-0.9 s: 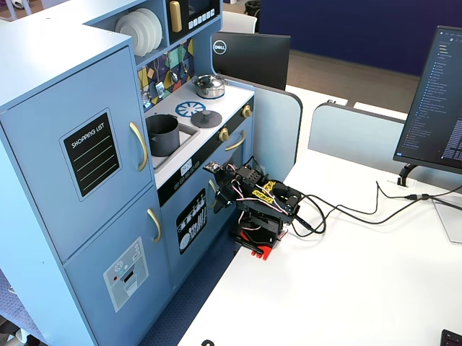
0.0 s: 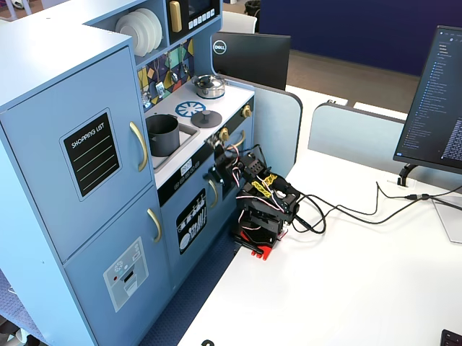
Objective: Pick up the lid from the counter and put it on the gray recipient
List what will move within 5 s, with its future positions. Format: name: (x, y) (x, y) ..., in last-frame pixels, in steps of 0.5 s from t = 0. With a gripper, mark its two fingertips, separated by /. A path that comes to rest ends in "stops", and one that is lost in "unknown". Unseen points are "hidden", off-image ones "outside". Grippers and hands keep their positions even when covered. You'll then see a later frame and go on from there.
dark gray pot lid: (206, 119) (206, 119) (206, 119) (206, 119) (206, 119) (206, 119) (205, 119) (206, 109) (188, 99) (168, 112) (164, 119)
black robot gripper: (204, 178)/(206, 175) (203, 154)/(206, 151) (203, 130)/(206, 128) (202, 119)/(209, 116) (199, 119)/(211, 115) (199, 118)/(209, 114) (201, 116)/(207, 113) (202, 105)/(208, 103) (183, 96)/(188, 93) (163, 110)/(168, 106) (158, 116)/(163, 111)

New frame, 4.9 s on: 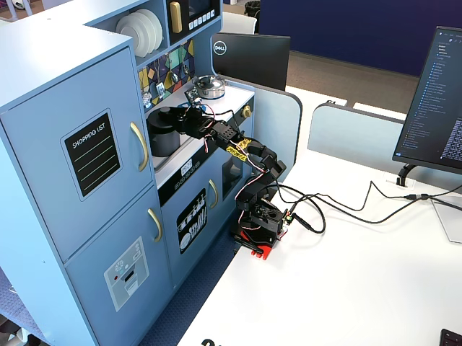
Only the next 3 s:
black robot gripper: (159, 115)/(163, 110) (154, 121)/(160, 116) (153, 124)/(159, 115) (151, 127)/(158, 115) (152, 128)/(158, 115) (201, 166)/(204, 163) (218, 210)/(219, 208)

